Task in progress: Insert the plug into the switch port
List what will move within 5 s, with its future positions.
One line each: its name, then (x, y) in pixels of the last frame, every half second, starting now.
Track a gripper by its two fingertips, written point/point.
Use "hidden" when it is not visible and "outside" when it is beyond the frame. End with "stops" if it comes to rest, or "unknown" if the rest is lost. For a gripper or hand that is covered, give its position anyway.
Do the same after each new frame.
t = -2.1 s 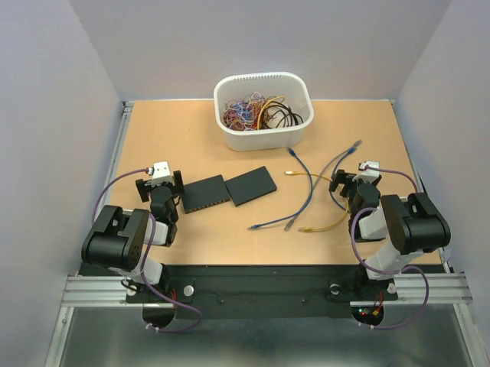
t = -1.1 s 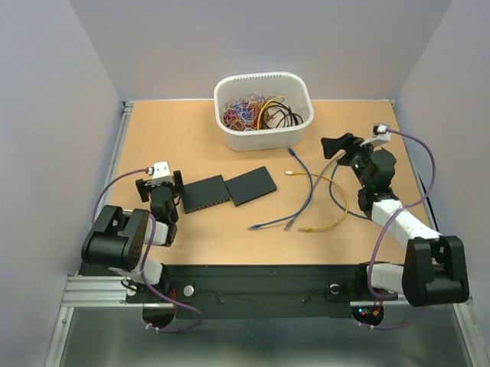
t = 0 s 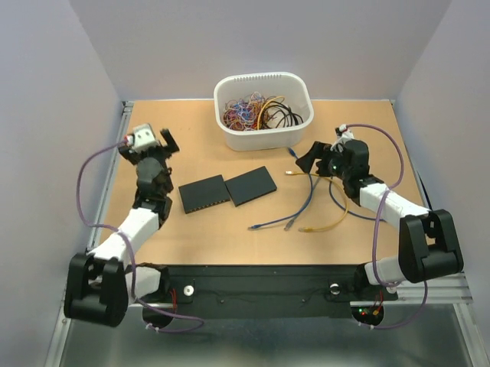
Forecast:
blue ethernet cable: (303, 206) (303, 206) (303, 206) (302, 206) (294, 205) (285, 210) (285, 215) (278, 224) (279, 236) (275, 236) (272, 235)
robot's left gripper: (134, 137)/(161, 128) (130, 127)/(154, 111) (140, 157)/(163, 148) (140, 157)/(163, 148) (142, 157)/(165, 149) (144, 156)/(166, 149) (141, 145)/(163, 139) (170, 127)/(192, 132) (203, 138)/(217, 150) (220, 148)/(227, 156) (228, 156)/(233, 163)
robot's right gripper: (295, 161)/(314, 163) (297, 155)/(318, 157) (296, 151)/(313, 152) (290, 153)/(304, 152) (293, 155)/(295, 154) (296, 162)/(296, 162) (295, 151)/(295, 151) (269, 160)/(269, 160) (253, 175)/(253, 175) (243, 175)/(243, 174) (236, 177)/(236, 177)

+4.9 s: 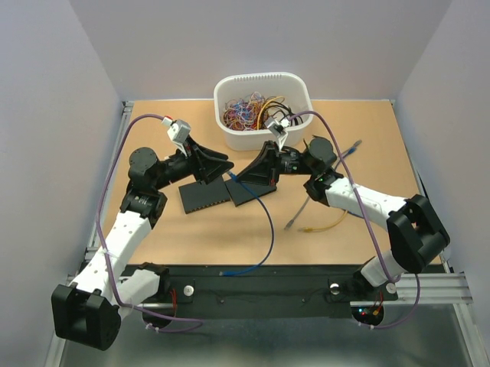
blue ethernet cable: (273, 235) (272, 235) (270, 233) (268, 230) (266, 229) (261, 227) (258, 224) stops
robot's left gripper: (228, 156)/(234, 163) (228, 157)/(235, 165) (230, 160)/(234, 164) (231, 160)/(232, 162) (229, 156)/(230, 157) (224, 158)/(225, 158) stops
robot's right gripper: (236, 177)/(236, 177) (234, 176)/(234, 176) (232, 171)/(232, 171) (232, 170)/(232, 170) (232, 174)/(232, 166) (223, 169)/(230, 162) (218, 173)/(225, 168) (218, 170)/(225, 165) (216, 169)/(220, 166) stops

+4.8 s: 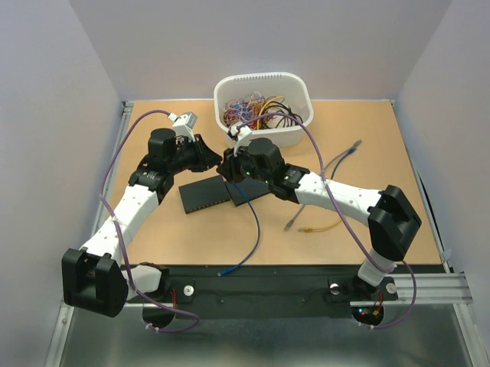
blue ethernet cable: (258, 224) (258, 224) (258, 224) (258, 224) (259, 225) (264, 233) (273, 250) (263, 261) (254, 272) (249, 271) (258, 273)
robot's left gripper: (220, 158)/(221, 158) (220, 158)/(221, 158) (220, 159)/(221, 159) (220, 159)/(221, 159) (220, 160)/(221, 159) (214, 160)/(225, 159) (199, 158)/(216, 155) (184, 172)/(199, 163) (186, 182)/(199, 171) (188, 190)/(200, 180) (188, 190)/(200, 180)
robot's right gripper: (215, 170)/(219, 167) (215, 169)/(220, 165) (215, 168)/(220, 165) (216, 168)/(221, 164) (217, 168)/(220, 166) (219, 169)/(221, 167) (235, 194)/(236, 193) (228, 222)/(230, 221) (219, 218)/(221, 217) (226, 204)/(228, 203) (234, 211)/(236, 210)

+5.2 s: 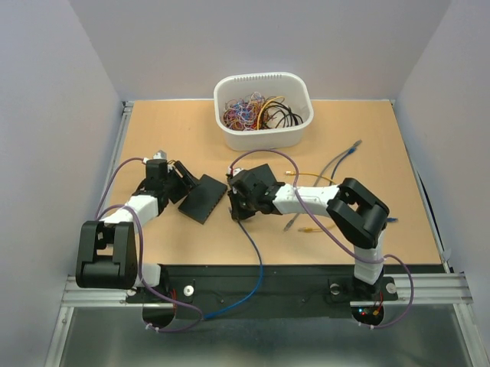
blue ethernet cable: (261, 274) (258, 275) (257, 275) (256, 277) (256, 281) (256, 282) (255, 282) (254, 279) (254, 282) (252, 286) (256, 284)
robot's left gripper: (187, 191)/(199, 182) (191, 195)/(204, 187) (193, 196)/(206, 188) (193, 196)/(206, 188) (193, 196)/(206, 188) (193, 198)/(206, 191) stops
robot's right gripper: (233, 218)/(235, 217) (224, 218)/(226, 218) (222, 221)/(224, 220) (224, 224)/(226, 223) (223, 229)/(225, 228) (221, 229)/(223, 227) (223, 226)/(225, 224) (223, 223)/(225, 221) (221, 226)/(223, 224) (216, 231)/(218, 230) (219, 230)/(221, 228)

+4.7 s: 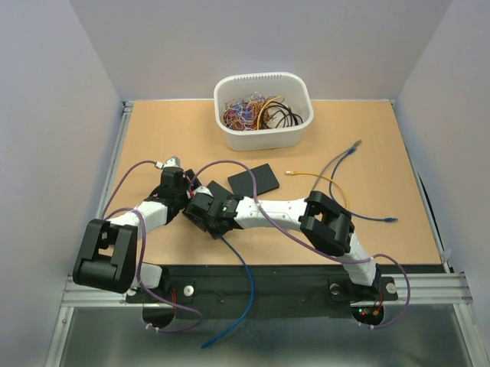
blue ethernet cable: (252, 286) (260, 283) (272, 277) (277, 274) (280, 271) (273, 271) (262, 275) (260, 279) stops
robot's left gripper: (193, 198)/(207, 191) (194, 201)/(208, 194) (198, 202)/(212, 195) (200, 202)/(213, 196) (200, 203)/(212, 194) (204, 196)/(218, 189) (209, 192)/(221, 186) (222, 201)/(236, 196) (219, 192)/(234, 188) (208, 176)/(225, 173) (188, 179)/(207, 177)
robot's right gripper: (216, 230)/(218, 229) (221, 229)/(223, 227) (224, 229)/(225, 227) (226, 228)/(227, 226) (228, 226)/(229, 224) (221, 227)/(222, 225) (211, 218)/(212, 217) (224, 211)/(236, 201) (274, 178)/(291, 176) (328, 165)/(339, 170) (328, 154)/(337, 158)

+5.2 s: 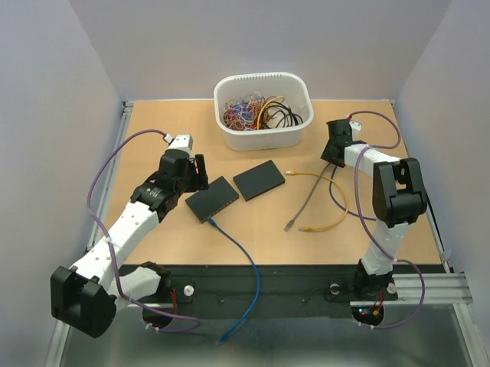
grey ethernet cable: (317, 181) (323, 187) (318, 189) (297, 223) (292, 243) (292, 246) stops
robot's left gripper: (187, 178)/(206, 177) (183, 178)/(202, 176) (181, 177)/(200, 175) (180, 177)/(199, 174) (180, 177)/(199, 174) (179, 177)/(198, 174) (179, 177)/(198, 174) (179, 177)/(198, 174) (193, 174)/(210, 171) (232, 185)/(243, 183) (240, 188)/(252, 183)
robot's right gripper: (329, 157)/(338, 161) (333, 159)/(333, 159) (309, 146)/(309, 146) (268, 200)/(268, 200) (255, 235)/(265, 226) (241, 207)/(253, 199) (242, 206)/(251, 201) (247, 202)/(248, 201) (256, 207)/(257, 206) (252, 210)/(253, 209) (254, 200)/(255, 199)

